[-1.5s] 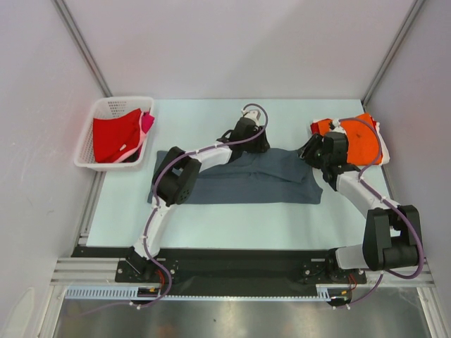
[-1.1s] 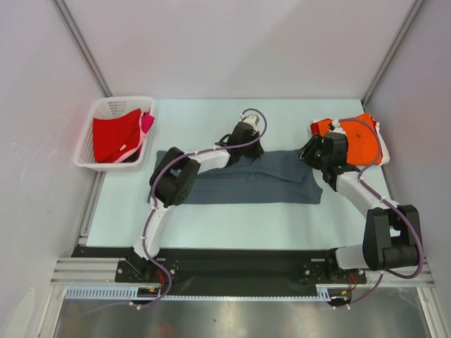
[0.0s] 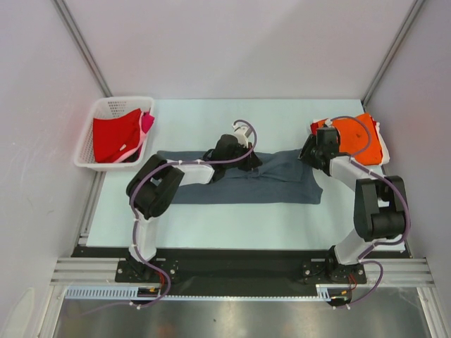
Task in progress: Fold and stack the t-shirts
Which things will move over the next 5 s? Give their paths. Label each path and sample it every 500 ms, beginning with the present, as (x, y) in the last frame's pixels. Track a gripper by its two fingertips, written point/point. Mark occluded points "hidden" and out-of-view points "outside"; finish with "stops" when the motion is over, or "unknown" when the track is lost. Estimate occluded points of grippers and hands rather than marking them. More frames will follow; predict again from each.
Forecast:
robot's left gripper: (262, 163)/(262, 163) (262, 162)/(262, 162) (261, 164)/(261, 164) (259, 167)/(259, 167) (256, 169)/(256, 169) (252, 179)/(253, 179) (244, 192)/(254, 195) (250, 173)/(259, 176) (257, 177)/(261, 178) (254, 186)/(258, 187) (240, 171)/(242, 171)
robot's right gripper: (299, 156)/(306, 160) (296, 151)/(303, 155) (297, 155)/(297, 155) (298, 163)/(298, 163) (299, 177)/(299, 177) (298, 195)/(298, 195) (297, 191)/(300, 193) (287, 183)/(292, 186) (279, 186)/(282, 188) (281, 187)/(286, 190) (291, 182)/(291, 182)

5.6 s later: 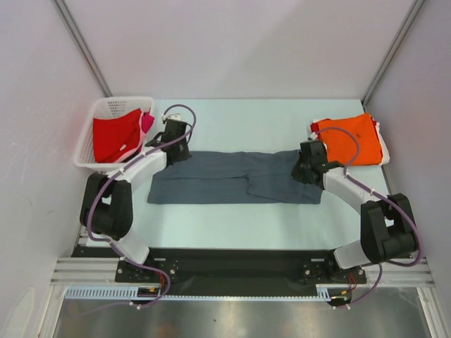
gray t-shirt: (236, 177) (236, 177) (234, 176) (228, 174) (223, 171) (222, 170) (222, 168) (230, 165) (242, 170) (253, 177) (253, 177)
robot's left gripper: (184, 156)/(184, 156) (179, 161)/(179, 161) (178, 160)/(178, 160) (177, 170)/(177, 170) (155, 193)/(165, 184) (150, 205)/(158, 195) (161, 199)/(161, 199) (197, 210)/(197, 210) (243, 229)/(243, 229) (268, 232)/(280, 227) (238, 194)/(252, 185)
robot's right gripper: (292, 176)/(292, 176) (300, 194)/(307, 200) (299, 197)/(304, 204) (297, 184)/(297, 184) (286, 161)/(286, 161) (288, 157)/(288, 157) (289, 153)/(289, 153) (285, 134)/(285, 134) (266, 121)/(266, 121) (263, 121)/(263, 121) (278, 113)/(285, 117)

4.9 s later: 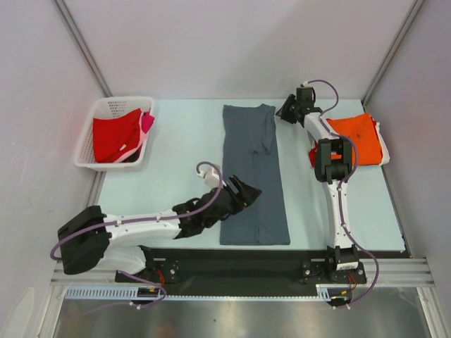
gray t-shirt: (253, 177) (253, 177) (253, 177) (252, 174) (252, 173) (252, 173) (252, 173) (252, 173) (251, 174) (250, 176) (250, 158)
robot's left gripper: (247, 199)/(260, 191) (216, 181)/(230, 173) (222, 163)/(230, 158) (225, 154)/(227, 152) (212, 163)/(217, 159) (195, 185)/(209, 178) (211, 221)/(225, 219) (218, 228)/(226, 226) (223, 234)/(226, 233) (219, 238)/(219, 238) (226, 192)/(226, 192)
robot's right gripper: (277, 115)/(281, 118) (273, 113)/(281, 118) (271, 117)/(275, 120) (274, 117)/(274, 117) (274, 118)/(281, 123) (277, 167)/(285, 171) (279, 219)/(287, 221) (280, 234)/(288, 236) (281, 235)/(288, 236) (284, 234)/(284, 234) (282, 189)/(282, 189)

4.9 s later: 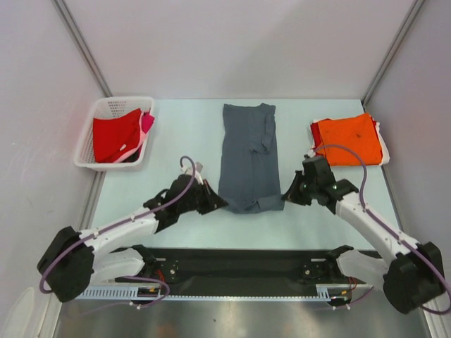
gray t-shirt: (250, 160) (249, 152) (249, 149) stops
robot's left gripper: (226, 203)/(226, 203) (225, 168)/(225, 168) (225, 157)/(225, 157) (221, 152)/(229, 147) (217, 143)/(229, 137) (230, 132)/(240, 127) (229, 136)/(237, 129) stops
robot's right gripper: (283, 198)/(283, 198) (278, 164)/(278, 164) (277, 153)/(277, 153) (275, 146)/(284, 151) (265, 129)/(273, 131) (262, 137)/(263, 137) (272, 136)/(273, 136) (274, 135)/(276, 135) (258, 130)/(259, 130) (283, 131)/(285, 132) (254, 125)/(255, 125)

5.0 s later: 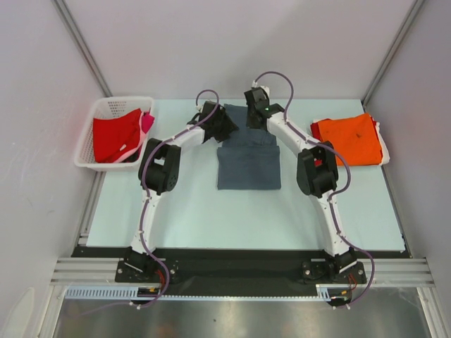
robot's left gripper: (228, 136)/(237, 129) (228, 136)/(237, 129) (228, 136)/(236, 128) (228, 136)/(236, 128) (228, 136)/(236, 128) (223, 134)/(237, 125) (209, 144)/(223, 139) (213, 149)/(222, 146) (216, 147)/(222, 145) stops
robot's right gripper: (254, 125)/(255, 125) (271, 134)/(271, 134) (294, 134)/(295, 134) (261, 127)/(263, 128) (278, 148)/(279, 149) (280, 146)/(289, 149) (275, 150)/(282, 152) (274, 150)/(275, 150) (274, 148)/(274, 148) (273, 147)/(273, 147) (269, 143)/(269, 143)

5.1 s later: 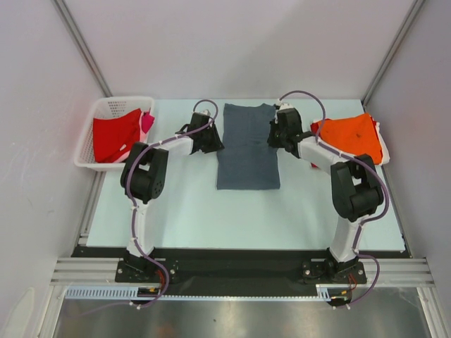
gray t-shirt: (250, 147) (250, 147) (250, 147) (250, 147) (250, 147) (251, 151) (253, 157) (256, 158) (256, 153) stops
robot's left gripper: (218, 149)/(223, 148) (208, 150)/(222, 145) (203, 180)/(216, 175) (211, 186)/(220, 182) (216, 186)/(222, 183) (221, 188)/(221, 188) (215, 192)/(215, 192) (221, 177)/(221, 177) (227, 140)/(227, 140) (224, 129)/(236, 118) (222, 136)/(234, 129)
robot's right gripper: (270, 140)/(270, 140) (277, 149)/(289, 151) (280, 168)/(290, 171) (277, 187)/(283, 189) (276, 187)/(278, 188) (278, 187)/(278, 187) (282, 193)/(282, 193) (286, 182)/(286, 182) (288, 144)/(288, 144) (279, 123)/(294, 134) (282, 131)/(292, 137)

